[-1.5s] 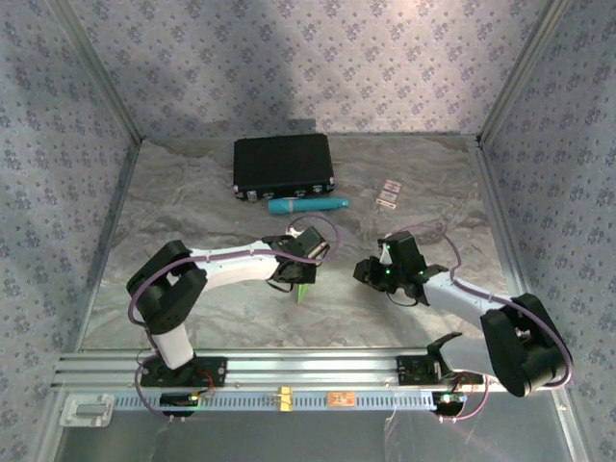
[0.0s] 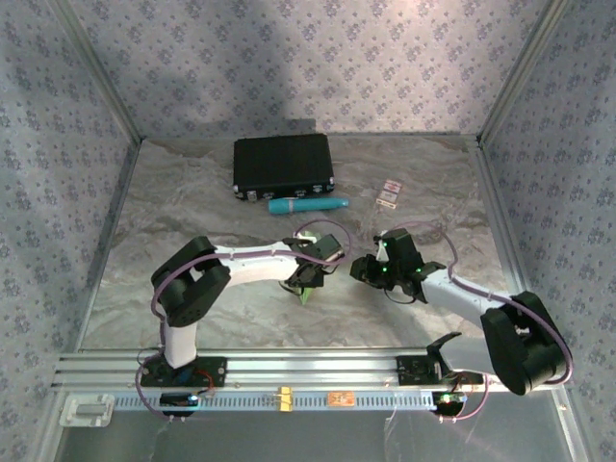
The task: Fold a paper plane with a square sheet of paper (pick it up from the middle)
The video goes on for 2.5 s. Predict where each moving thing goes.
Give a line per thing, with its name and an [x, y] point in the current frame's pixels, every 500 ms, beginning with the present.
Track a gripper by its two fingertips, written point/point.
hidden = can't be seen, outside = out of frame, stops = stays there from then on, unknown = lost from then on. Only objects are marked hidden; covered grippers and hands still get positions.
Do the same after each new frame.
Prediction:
robot's left gripper: [299, 278]/[309, 278] [298, 278]/[311, 278] [296, 268]/[316, 267] [200, 246]/[235, 236] [161, 243]/[194, 233] [171, 229]/[204, 224]
robot's right gripper: [351, 271]/[357, 274] [358, 266]/[364, 269] [375, 250]/[390, 254] [412, 230]/[439, 233] [410, 227]/[438, 226] [409, 222]/[442, 222]

